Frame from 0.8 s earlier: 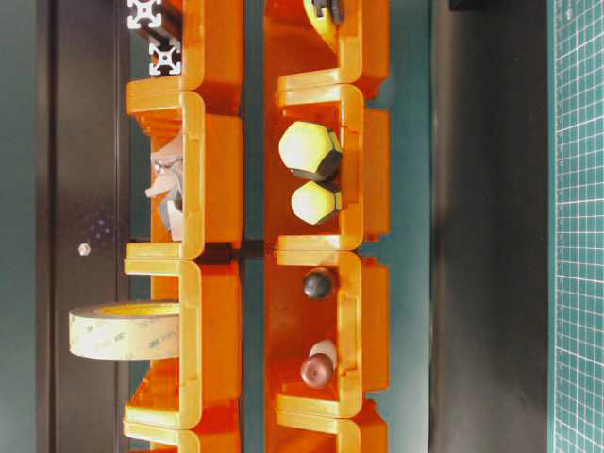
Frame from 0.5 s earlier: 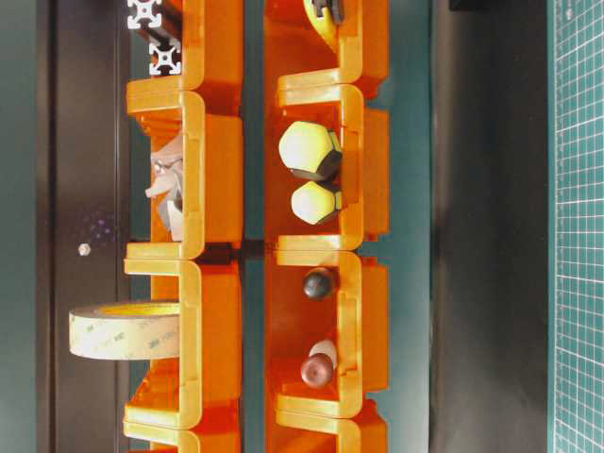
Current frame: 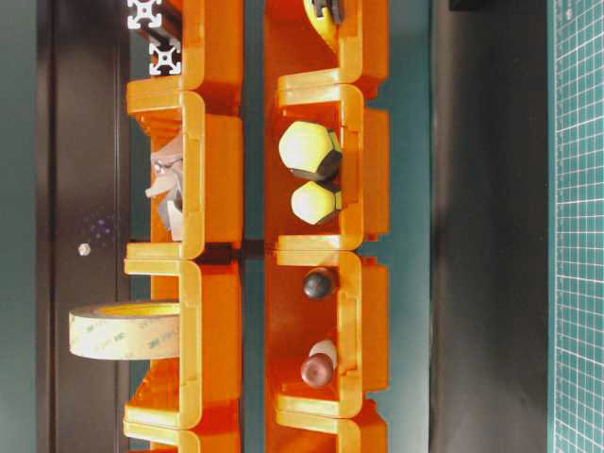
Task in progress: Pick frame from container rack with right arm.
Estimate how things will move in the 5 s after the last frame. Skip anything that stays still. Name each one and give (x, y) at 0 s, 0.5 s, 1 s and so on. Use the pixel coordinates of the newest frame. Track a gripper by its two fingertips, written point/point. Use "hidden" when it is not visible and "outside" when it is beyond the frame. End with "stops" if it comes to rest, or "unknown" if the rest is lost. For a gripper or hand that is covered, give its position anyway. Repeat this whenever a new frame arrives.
black aluminium extrusion frame: (159, 22) (159, 22) (159, 22) (159, 22) (159, 22) (156, 22) (152, 23) (148, 24) (117, 21) (85, 17) (57, 14)

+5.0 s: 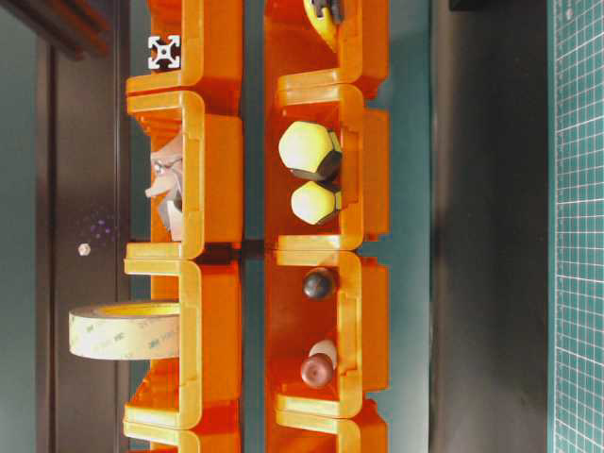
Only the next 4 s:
black aluminium extrusion frame: (55, 13) (237, 94) (419, 176) (521, 204) (571, 197) (600, 193) hidden hidden hidden
black robot gripper: outside outside (446, 197)/(505, 168) (478, 197)/(532, 162) (529, 196)/(577, 152) (560, 195)/(602, 146) outside outside outside

